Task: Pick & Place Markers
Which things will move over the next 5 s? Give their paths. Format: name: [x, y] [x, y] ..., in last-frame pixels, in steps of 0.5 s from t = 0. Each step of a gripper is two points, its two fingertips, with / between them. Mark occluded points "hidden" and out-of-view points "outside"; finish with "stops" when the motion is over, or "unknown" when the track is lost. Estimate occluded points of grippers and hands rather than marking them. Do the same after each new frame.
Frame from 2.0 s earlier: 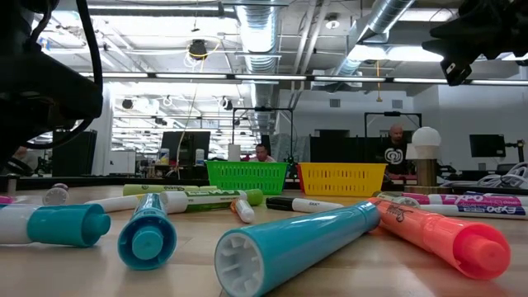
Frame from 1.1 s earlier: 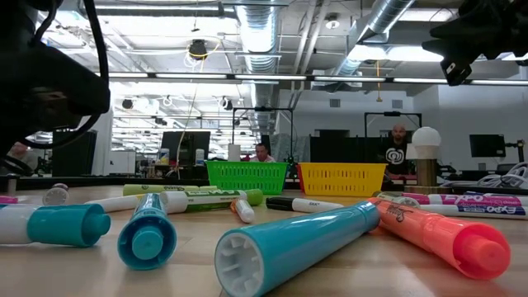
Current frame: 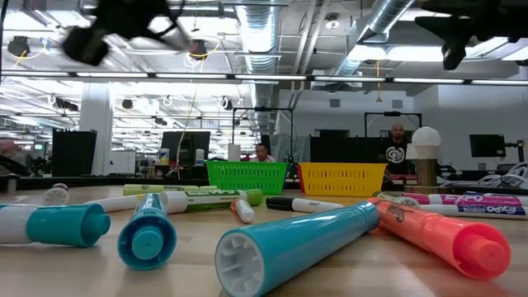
white marker with pink cap: [188, 50] [243, 21] [248, 27] [248, 26] [248, 23] [248, 23] [248, 24] [248, 24] [247, 26] [246, 25] [248, 30]
robot's left gripper: [190, 48]/[196, 40] [243, 28]/[247, 20] [247, 32]/[250, 25] [248, 30]/[251, 23] [248, 28]/[251, 20] [248, 28]/[251, 20] [248, 29]/[251, 21] [248, 29]/[251, 22] [248, 30]/[251, 22] [246, 33]/[253, 16] [241, 29]/[251, 2]
robot's right gripper: [420, 9]/[415, 20] [398, 20]/[394, 32] [352, 20]/[346, 44] [292, 9]/[288, 42] [269, 0]/[264, 34] [254, 17]/[251, 50] [248, 9]/[245, 42] [247, 16]/[245, 35] [247, 22]/[246, 29] [247, 24]/[246, 27] [248, 29]/[247, 31]

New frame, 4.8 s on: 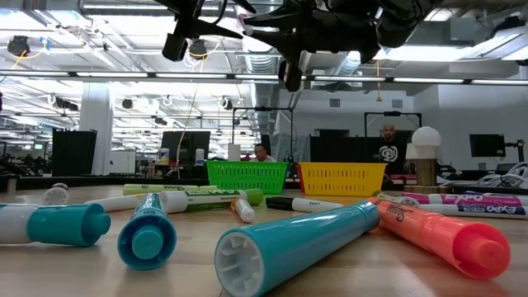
white marker with pink cap: [246, 25] [251, 37] [299, 90] [319, 123] [330, 153] [328, 167] [328, 169] hidden hidden hidden hidden
robot's left gripper: [245, 36]/[255, 12] [223, 29]/[233, 3] [213, 53]/[224, 30] [211, 60]/[222, 40] [211, 65]/[223, 47] [212, 65]/[223, 47] [212, 65]/[223, 47] [212, 65]/[223, 47] [213, 62]/[223, 43] [211, 52]/[219, 31] [207, 64]/[218, 38]
robot's right gripper: [247, 24]/[247, 29] [252, 37]/[252, 40] [302, 96]/[303, 98] [333, 135]/[334, 136] [333, 160]/[334, 160] [329, 171]/[330, 171] [335, 173]/[336, 172] [333, 172]/[335, 172] [333, 170]/[336, 170] [330, 119]/[334, 121] [337, 94]/[339, 99]

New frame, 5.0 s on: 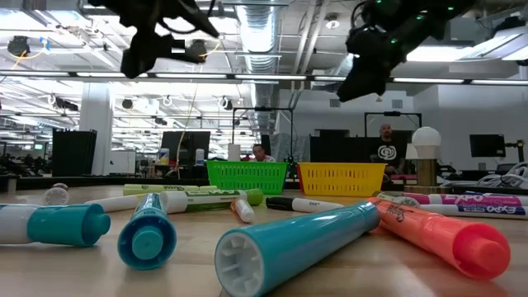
robot's left gripper: [207, 64]/[218, 38] [207, 79]/[221, 54] [190, 123]/[214, 99] [130, 159]/[166, 136] [121, 164]/[156, 147] [125, 193]/[158, 179] [121, 194]/[156, 179] [98, 210]/[136, 195] [85, 213]/[126, 198] [89, 216]/[126, 203] [87, 232]/[104, 228]
robot's right gripper: [337, 94]/[339, 99] [366, 60]/[365, 69] [393, 50]/[391, 61] [404, 50]/[401, 61] stops

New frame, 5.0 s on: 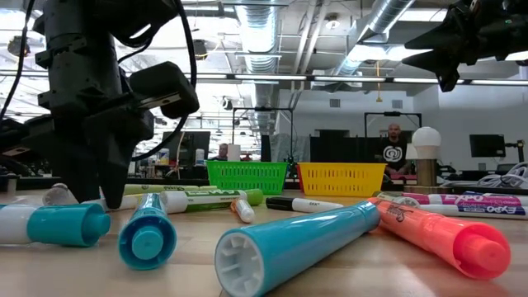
white marker with yellow cap: [116, 203] [122, 193] [169, 136] [243, 60] [248, 54] [252, 48] [256, 43] [256, 46] [257, 51] [270, 66] [302, 94]
robot's left gripper: [87, 232]/[104, 228] [94, 228]/[105, 225] [164, 136]/[171, 131] [253, 53]/[256, 46] [258, 48]/[260, 41] [258, 45]/[261, 39] [258, 45]/[261, 38] [258, 45]/[261, 38] [257, 48]/[262, 37] [249, 55]/[257, 36] [233, 84]/[242, 68]
robot's right gripper: [404, 49]/[401, 61] [404, 49]/[401, 61] [403, 31]/[399, 46] [368, 12]/[360, 36] [305, 12]/[298, 48] [263, 18]/[257, 57] [242, 21]/[238, 60] [241, 32]/[239, 52] [241, 37]/[240, 44] [249, 56]/[248, 62] [297, 87]/[298, 91]

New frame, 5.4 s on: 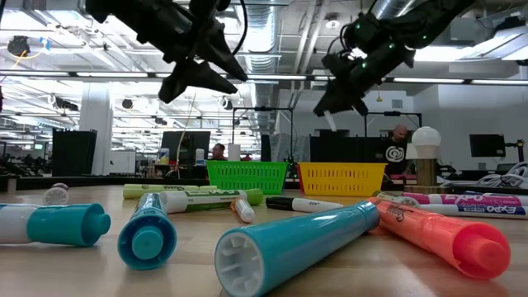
white marker with yellow cap: [327, 116] [327, 132] [328, 148] [328, 158] hidden hidden hidden hidden hidden hidden hidden
robot's left gripper: [239, 91]/[246, 79] [198, 78]/[203, 68] [175, 87]/[179, 77] [175, 88]/[179, 78] [175, 88]/[179, 78] [175, 88]/[179, 78] [175, 88]/[179, 78] [175, 86]/[177, 75] stops
robot's right gripper: [315, 111]/[316, 113] [311, 129]/[313, 130] [318, 158]/[319, 158] [323, 169]/[324, 169] [319, 156]/[322, 156] [310, 60]/[310, 65] outside outside [326, 20]/[318, 48] [296, 111]/[304, 137] [296, 142]/[307, 157]

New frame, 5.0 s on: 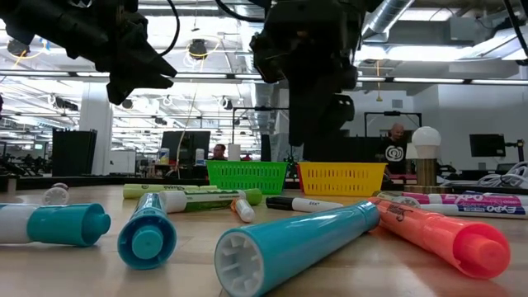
white marker with black cap: [304, 205] [304, 205] [304, 205] [300, 203] [303, 183] [305, 163] [324, 69] [339, 5] [337, 36] [331, 96] [328, 131]
robot's right gripper: [296, 142]/[307, 157] [297, 169]/[310, 178] [301, 203]/[317, 204] [307, 204]/[317, 202] [309, 203]/[312, 202] [315, 200]/[317, 200] [303, 55]/[305, 59] outside [326, 39]/[327, 40] [325, 92]/[326, 93] [331, 147]/[331, 147]

